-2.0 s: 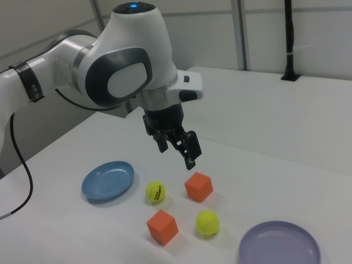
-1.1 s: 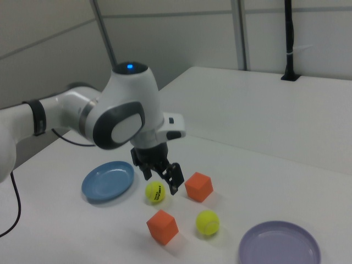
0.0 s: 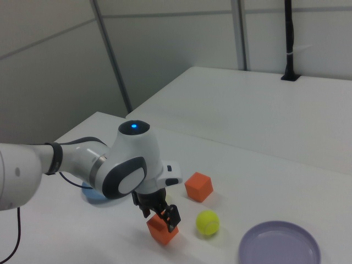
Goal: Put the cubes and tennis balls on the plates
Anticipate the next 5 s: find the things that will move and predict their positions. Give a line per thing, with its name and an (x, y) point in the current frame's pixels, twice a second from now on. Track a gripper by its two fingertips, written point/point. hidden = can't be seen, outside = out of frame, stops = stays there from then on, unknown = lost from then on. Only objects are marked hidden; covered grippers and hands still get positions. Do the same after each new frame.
orange cube: (162, 227) (163, 228) (153, 210) (135, 178) (116, 162) (105, 171) (104, 175) (105, 176) stops
gripper: (171, 230)/(149, 217) (173, 239)/(151, 225) (170, 231)/(156, 222) (146, 185)/(131, 179) (122, 162)/(107, 159) (112, 175)/(98, 173) (112, 179)/(95, 175) (125, 158)/(106, 152) (178, 154)/(157, 148) (206, 170)/(183, 163) (205, 187)/(182, 180)

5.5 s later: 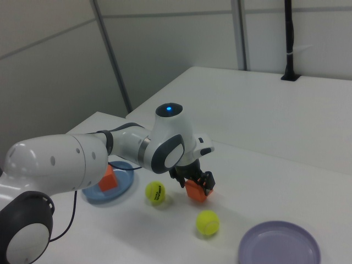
orange cube: (199, 187) (197, 174) (145, 151) (115, 151) (102, 167) stops
tennis ball with black lettering: (155, 191) (155, 191) (155, 191) (155, 191) (155, 191) (155, 191) (155, 191) (155, 191) (155, 191) (155, 191) (181, 188)
gripper: (207, 193)/(185, 186) (203, 179)/(187, 175) (152, 143)/(137, 139) (109, 159)/(95, 156) (106, 170)/(93, 167) (109, 166)/(89, 161) (130, 151)/(112, 143) (158, 178)/(140, 167) (161, 190)/(144, 178) (163, 197)/(146, 185) (165, 194)/(153, 185)

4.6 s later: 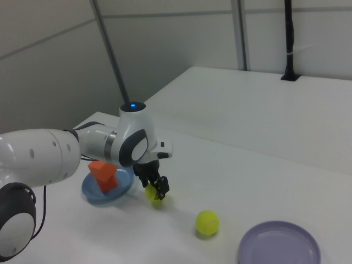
tennis ball with black lettering: (155, 191) (188, 188) (221, 184) (260, 233) (268, 246) (267, 249) stops
plain yellow tennis ball: (207, 223) (207, 223) (207, 223) (207, 223) (207, 223) (207, 223) (208, 222) (208, 218) (208, 215) (242, 229) (278, 243)
gripper: (162, 198)/(147, 186) (171, 188)/(159, 179) (229, 192)/(215, 179) (277, 245)/(261, 226) (278, 257)/(256, 233) (234, 217)/(212, 199) (209, 224)/(189, 208) (210, 233)/(191, 216) (214, 227)/(200, 214) (285, 243)/(268, 223) (309, 263)/(292, 243)

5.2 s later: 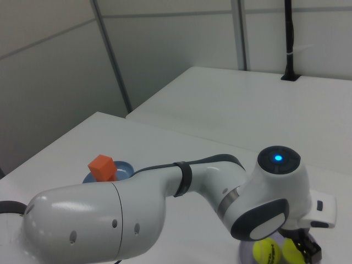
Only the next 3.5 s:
gripper: (308, 261)/(290, 239) (290, 226)/(264, 202) (219, 176)/(195, 158) (183, 164)/(160, 148) (181, 165)/(157, 149) stops

